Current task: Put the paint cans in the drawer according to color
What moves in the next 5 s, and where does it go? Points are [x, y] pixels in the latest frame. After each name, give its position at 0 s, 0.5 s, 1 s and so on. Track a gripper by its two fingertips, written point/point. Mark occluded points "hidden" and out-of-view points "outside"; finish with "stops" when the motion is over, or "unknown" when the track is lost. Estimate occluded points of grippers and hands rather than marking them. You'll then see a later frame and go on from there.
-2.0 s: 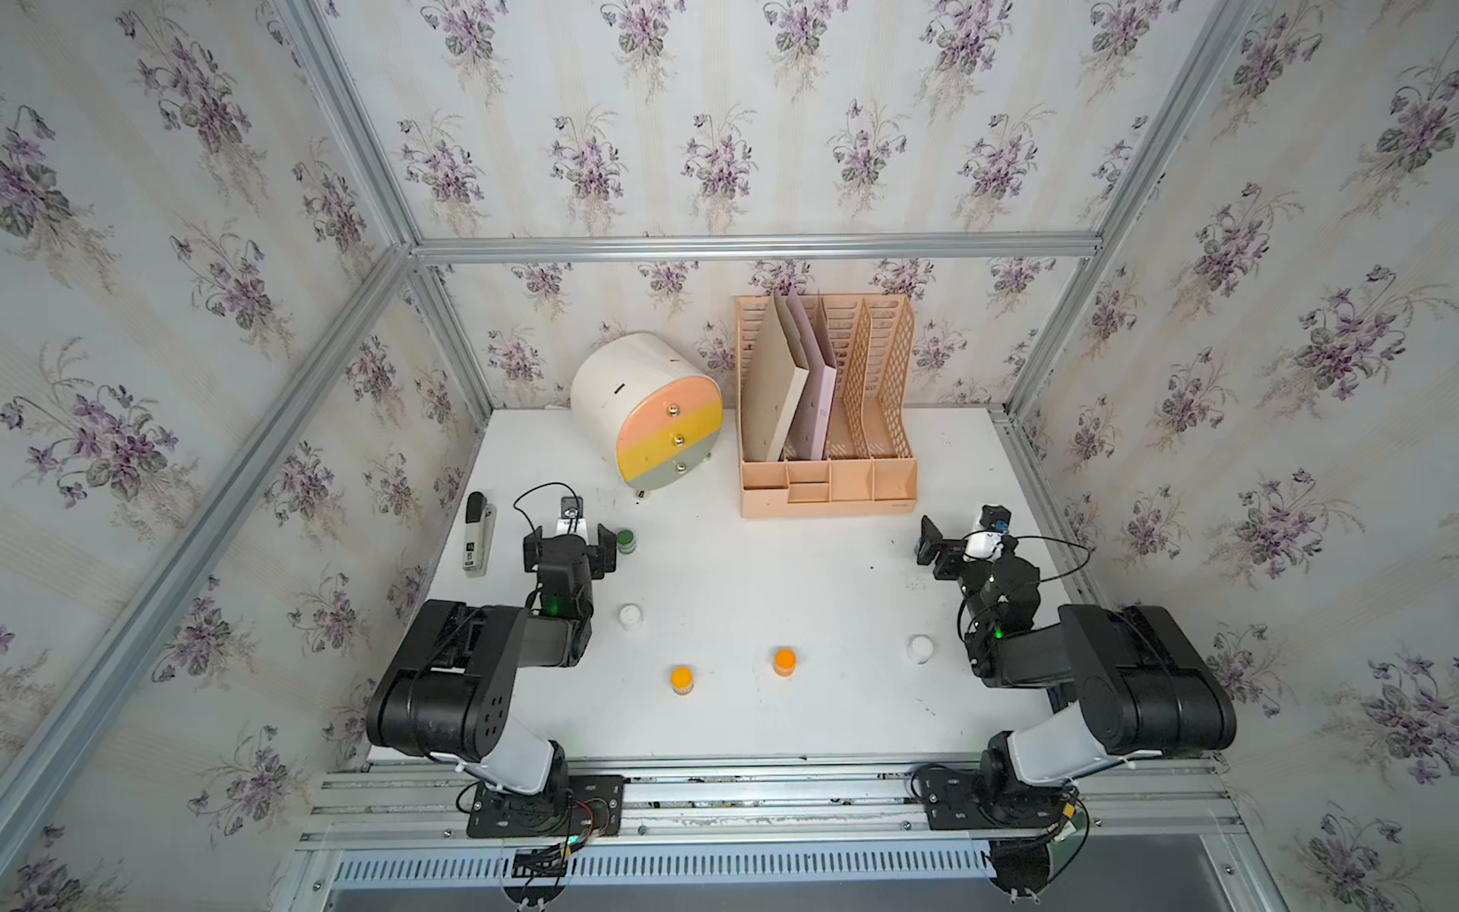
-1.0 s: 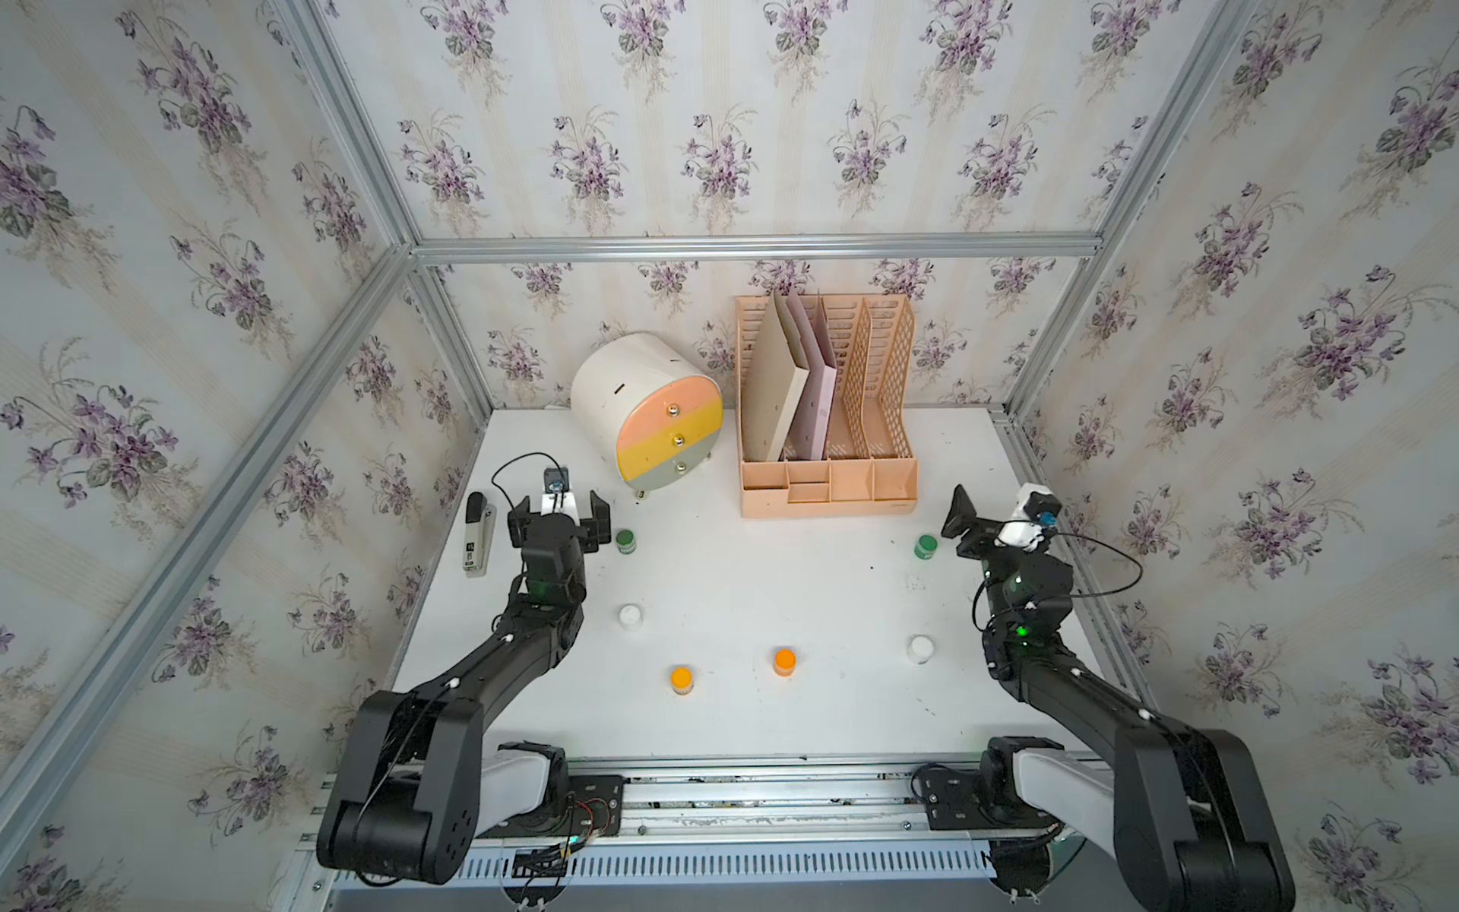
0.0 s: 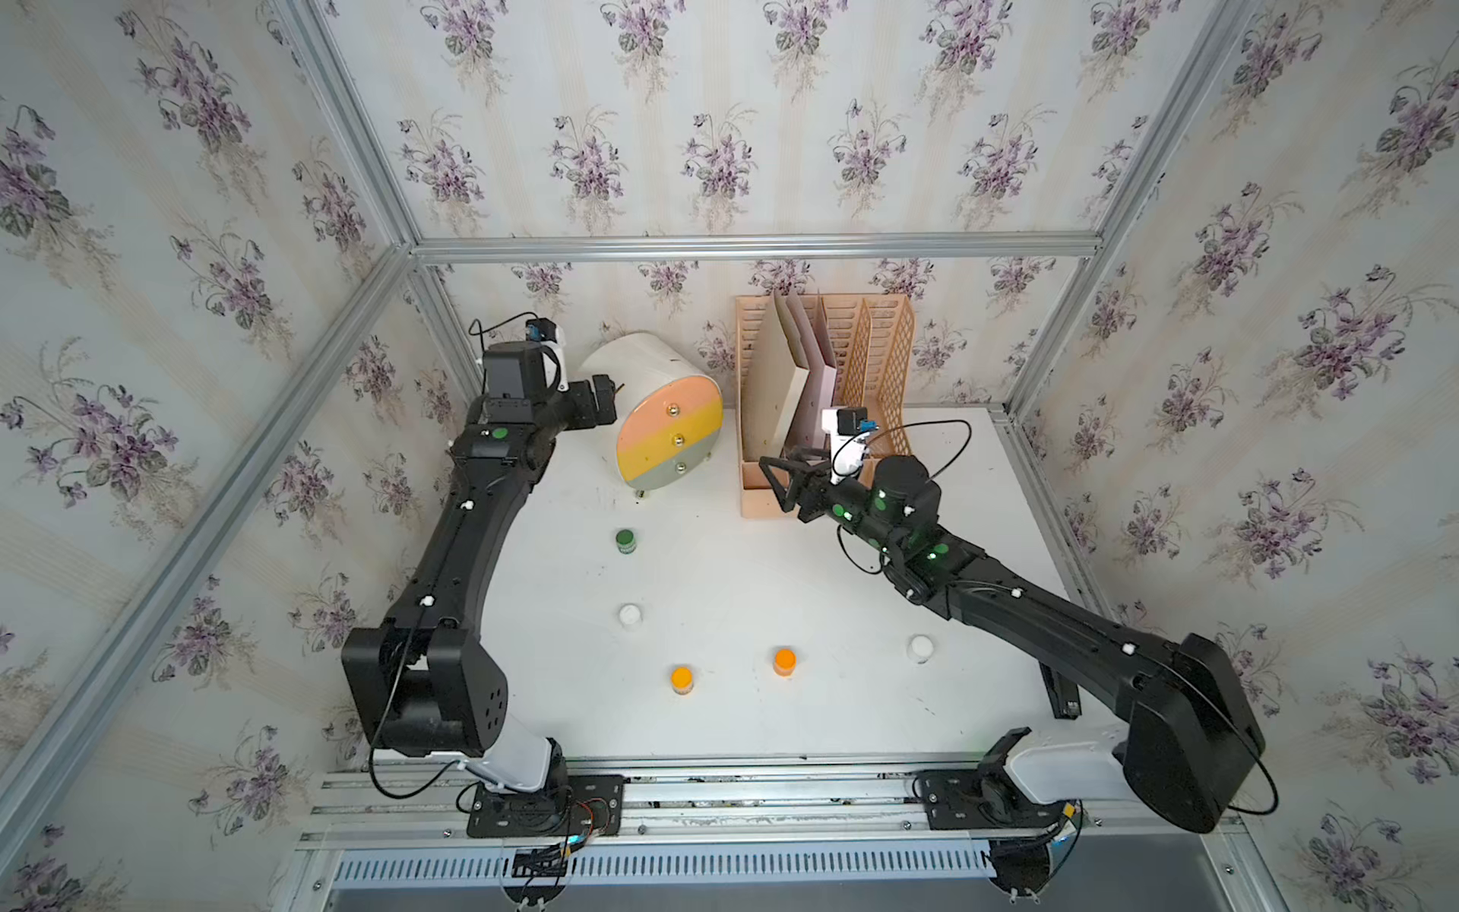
orange drawer: [657, 394] [657, 394] [656, 395] [651, 396] [647, 397] [645, 397] [642, 397] [637, 405] [633, 416] [636, 427] [643, 437]
yellow drawer: [657, 426] [657, 426] [656, 426] [653, 426] [649, 426] [647, 426] [644, 427] [639, 435] [636, 446] stops
robot's left gripper: [554, 392]/[612, 387] [549, 381]/[592, 368] [560, 370]/[598, 357] [566, 369]/[601, 358] [566, 365]/[600, 355] [568, 364]/[601, 355] [572, 371]/[604, 363] [563, 382]/[597, 374] [562, 390]/[595, 381] stops
robot's right gripper: [763, 460]/[792, 450] [697, 438]/[726, 429] [660, 426]/[691, 416] [660, 416]/[681, 409] [657, 416]/[671, 410] [655, 412]/[669, 407] [655, 412]/[665, 409] [647, 423]/[656, 420] [640, 439]/[649, 436] [647, 448]/[656, 445] [658, 462]/[667, 458]

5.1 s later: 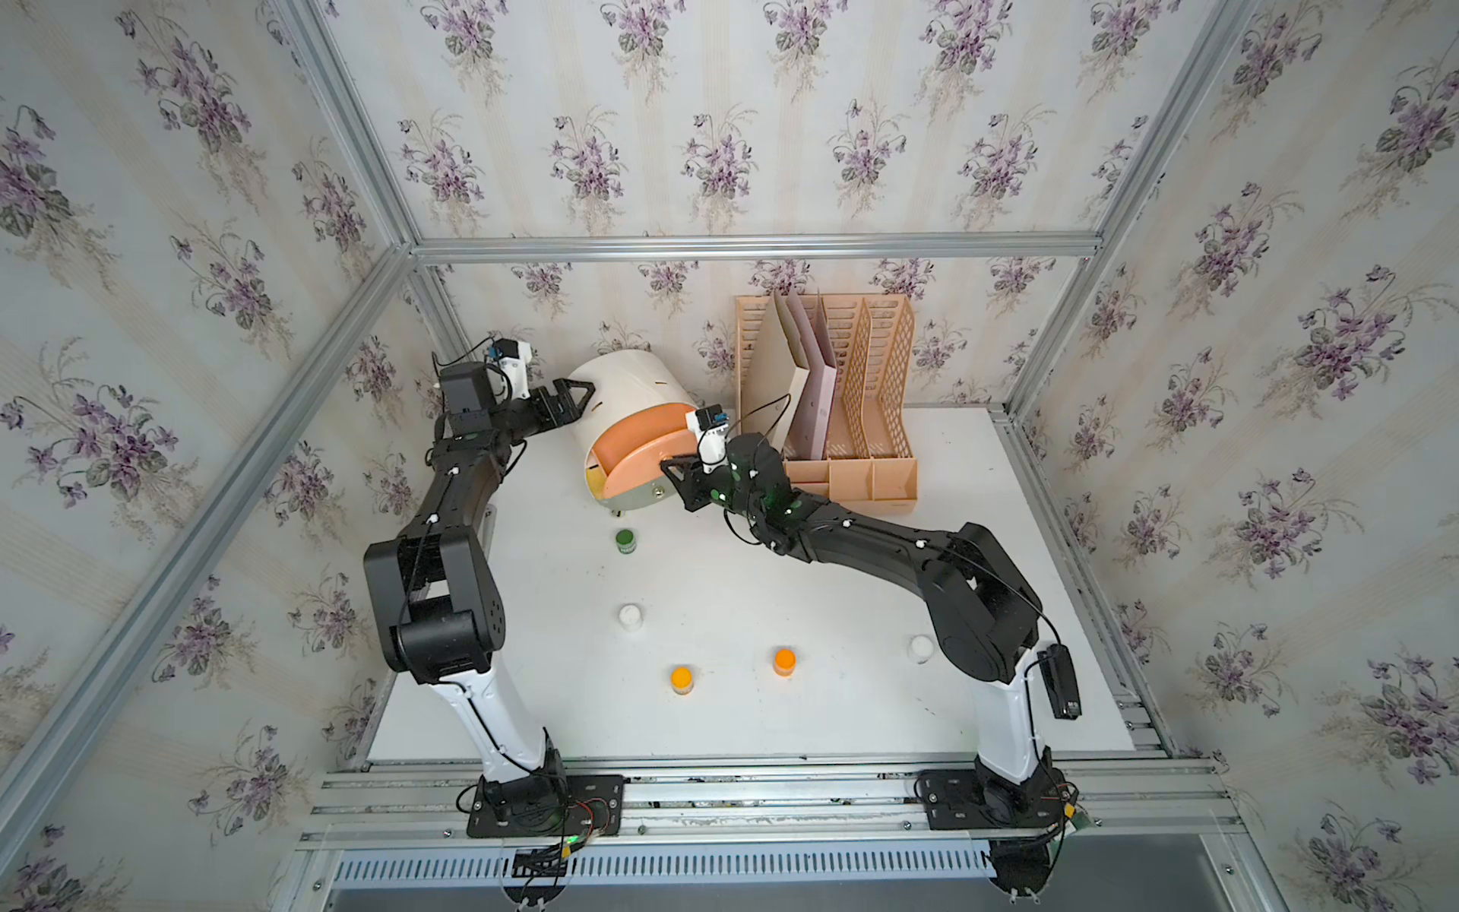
robot's left gripper: [558, 399]/[593, 387] [558, 398]/[592, 387] [556, 396]/[591, 384] [553, 397]/[594, 386] [617, 424]/[670, 431] [661, 497]/[717, 520] [651, 570]/[708, 592] [608, 609]/[667, 620] [614, 614]/[654, 617] stops
robot's right gripper: [661, 465]/[670, 461] [667, 472]/[676, 468] [667, 475]/[676, 471] [674, 476]/[694, 466] [714, 475]/[736, 467] [778, 542]/[804, 538] [838, 603]/[870, 604] [871, 614]/[905, 621] [880, 605]/[914, 614] stops

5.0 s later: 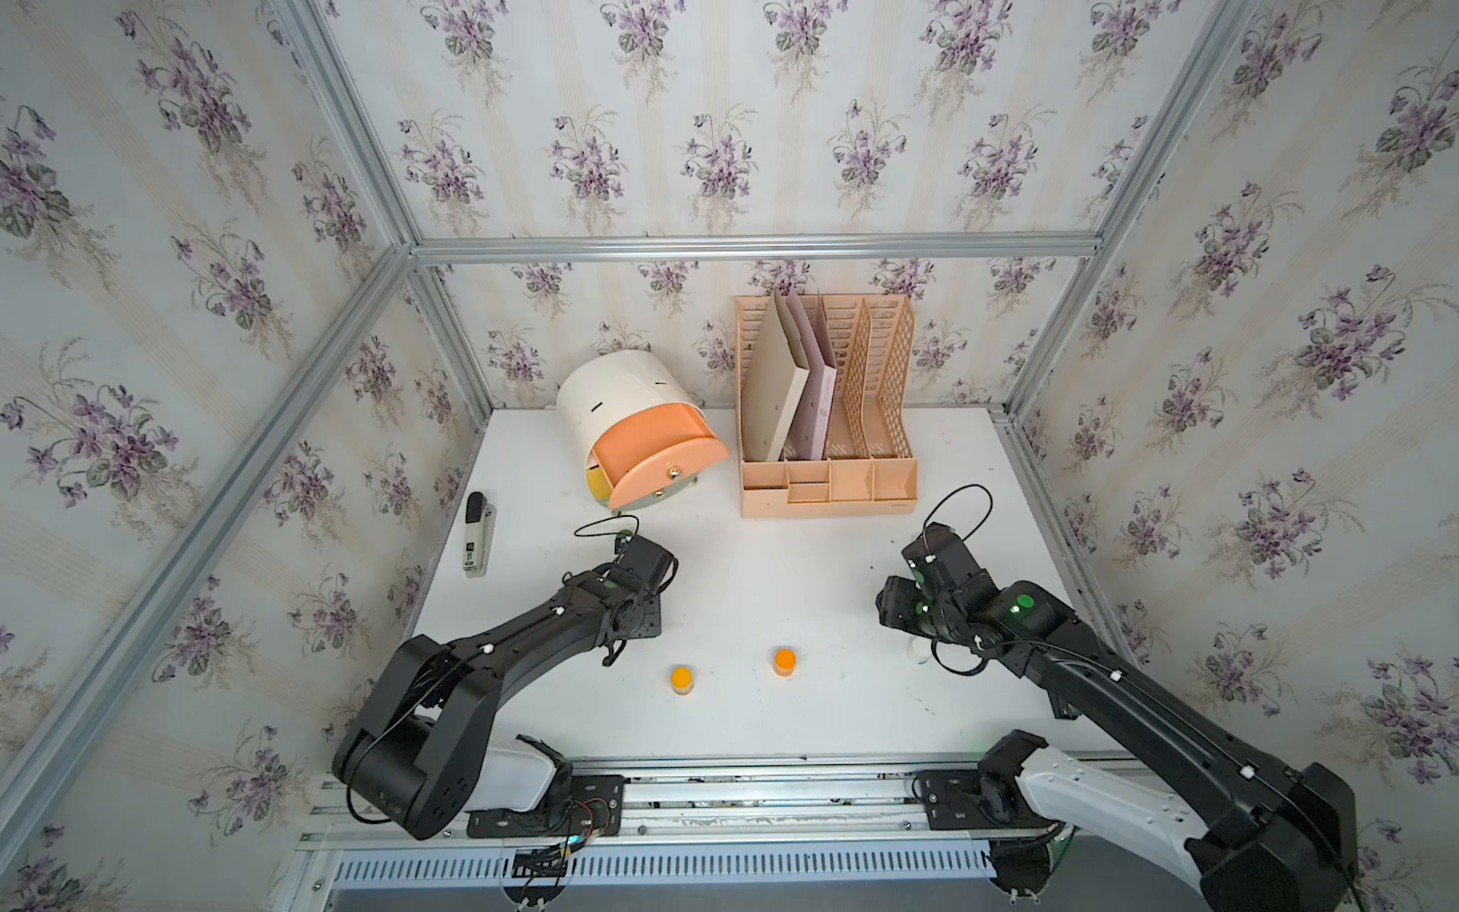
robot's left gripper: [617, 620]/[644, 619] [622, 618]/[643, 617] [667, 596]/[688, 602] [660, 486]/[682, 491] [621, 436]/[643, 439] [609, 448]/[631, 449] [608, 452]/[629, 453] [603, 438]/[632, 439] [608, 421]/[638, 421] [710, 479]/[739, 490] [698, 513]/[728, 523]
robot's right gripper: [879, 600]/[912, 608] [879, 598]/[911, 607] [878, 592]/[909, 599] [881, 589]/[910, 596] [882, 588]/[911, 595] [883, 587]/[912, 594] [884, 588]/[914, 595] [886, 593]/[917, 600] [889, 594]/[921, 602] [903, 631]/[938, 645] [911, 628]/[945, 648]

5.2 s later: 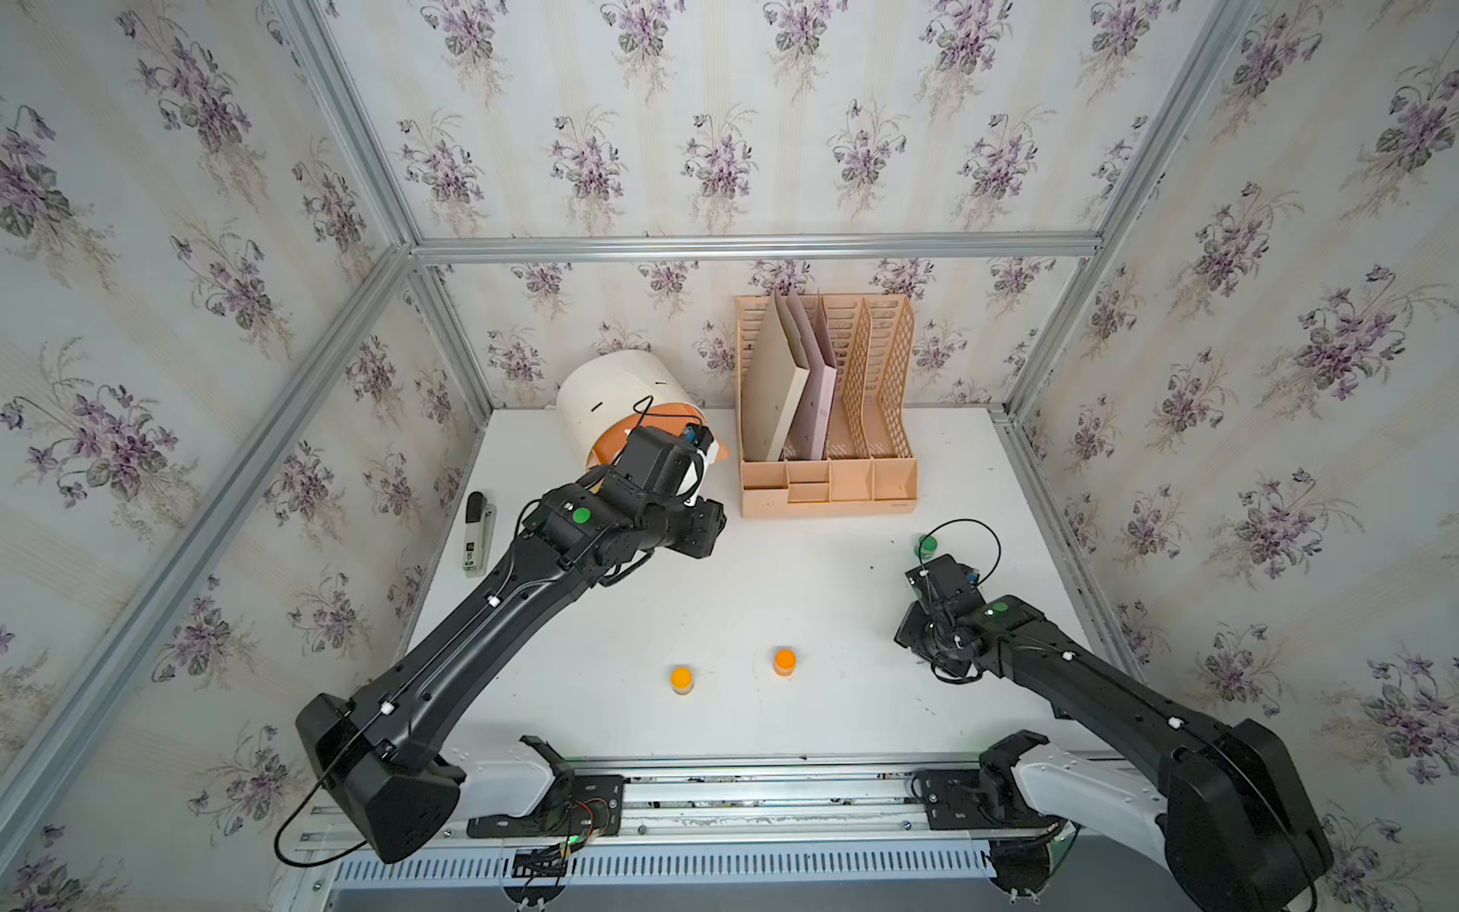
robot's left gripper: [693, 513]/[724, 523] [687, 509]/[718, 519] [673, 517]/[705, 527] [658, 546]/[691, 556] [691, 575]/[725, 589] [719, 583]/[752, 597] [726, 587]/[748, 595] [737, 552]/[754, 558] [709, 449]/[729, 457] [654, 419]/[674, 422] [653, 425]/[672, 428]
robot's right gripper: [904, 632]/[933, 649] [885, 625]/[898, 633] [765, 581]/[781, 584] [724, 593]/[753, 594] [778, 564]/[816, 567] [822, 558]/[859, 563] [828, 556]/[865, 561] [831, 555]/[868, 560] [822, 553]/[856, 557] stops

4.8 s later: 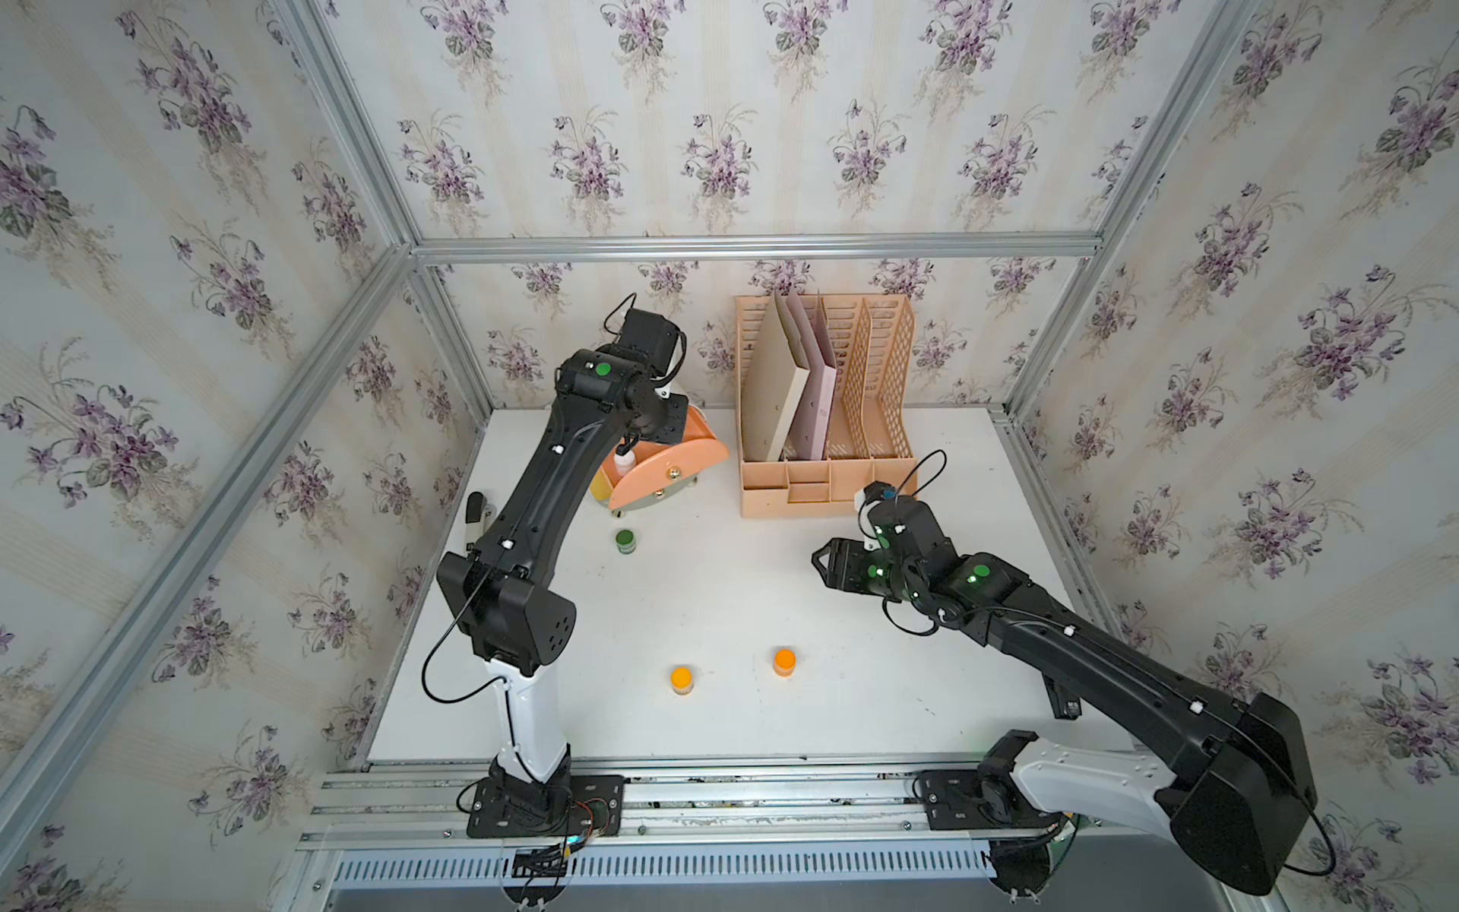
orange drawer: [657, 451] [657, 451] [657, 451] [657, 451] [657, 451] [657, 451] [656, 451] [654, 451] [649, 443] [645, 434] [641, 424]
robot's left gripper: [652, 424]/[671, 427] [653, 427]/[672, 429] [643, 423]/[678, 427] [599, 388]/[641, 390] [553, 373]/[603, 364] [559, 366]/[603, 357] [566, 371]/[608, 362] [572, 369]/[613, 361] stops
robot's right gripper: [814, 558]/[847, 562] [816, 554]/[848, 559] [808, 552]/[840, 555] [758, 536]/[781, 532] [715, 507]/[734, 501] [693, 493]/[708, 488] [674, 484]/[684, 481] [660, 474]/[667, 471] [652, 466]/[658, 464] [647, 457]/[652, 455] [636, 441]/[642, 440]

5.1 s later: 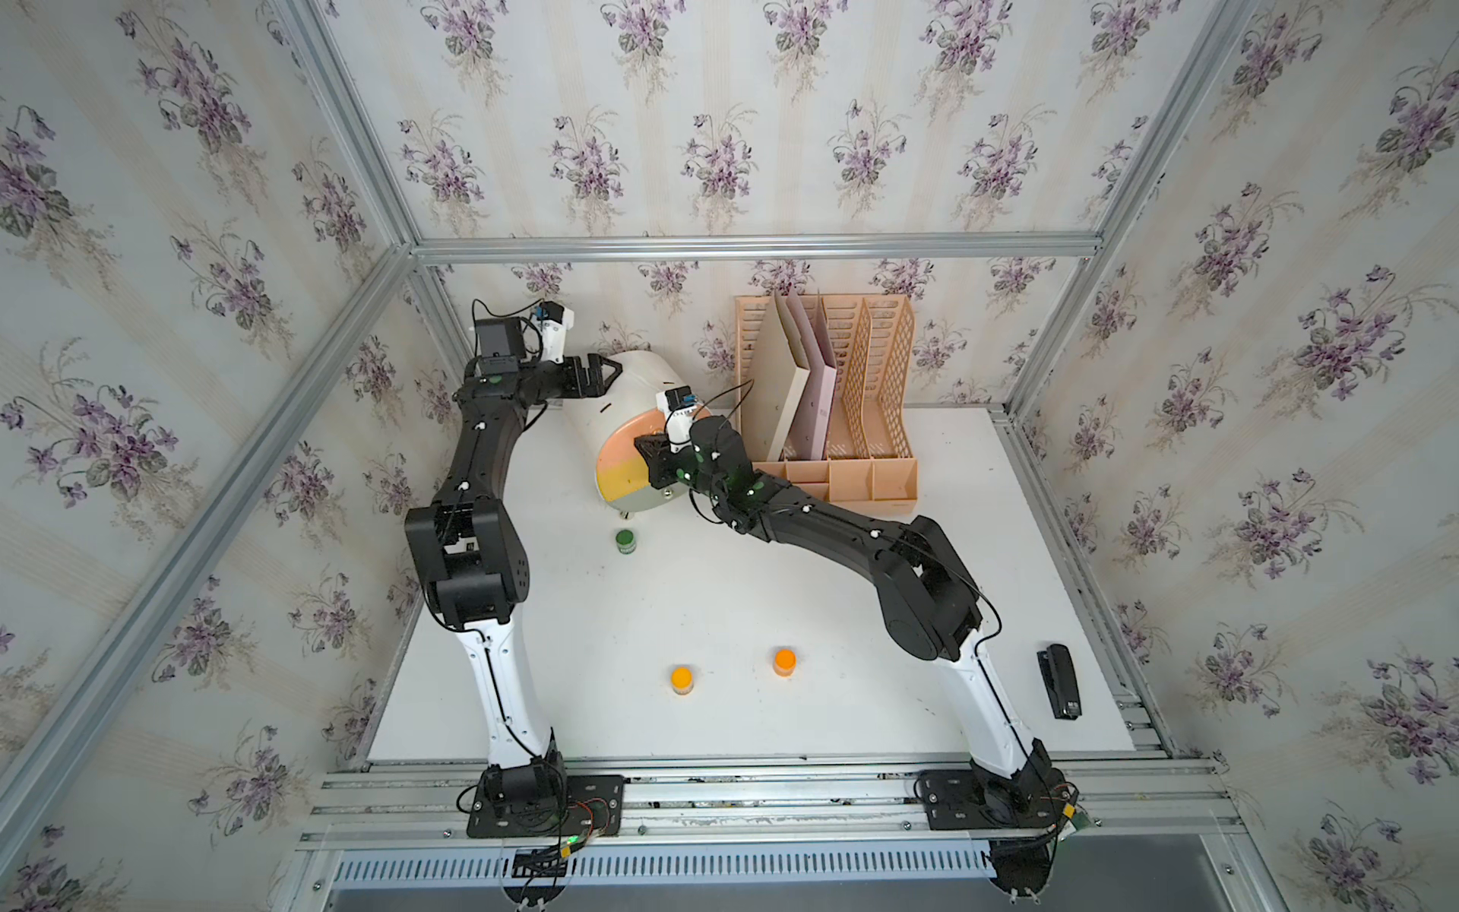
yellow drawer: [643, 451] [645, 451] [645, 451] [645, 451] [649, 449] [652, 447] [651, 447] [650, 448] [657, 459] [668, 469] [672, 474]
robot's left gripper: [583, 368]/[621, 367] [583, 367]/[622, 366] [583, 367]/[622, 366] [583, 367]/[622, 366] [583, 367]/[622, 367] [583, 367]/[621, 367] [583, 367]/[621, 367] [581, 368]/[620, 369] [577, 368]/[617, 367] [566, 354]/[607, 348] [558, 344]/[601, 337]
robot's right gripper: [636, 440]/[641, 439] [647, 461]/[660, 456] [648, 471]/[665, 465] [646, 465]/[662, 459] [649, 470]/[664, 465] [660, 477]/[674, 473] [658, 465]/[672, 460] [660, 462]/[669, 459] [672, 473]/[681, 470] [687, 486]/[696, 483] [694, 492]/[703, 489]

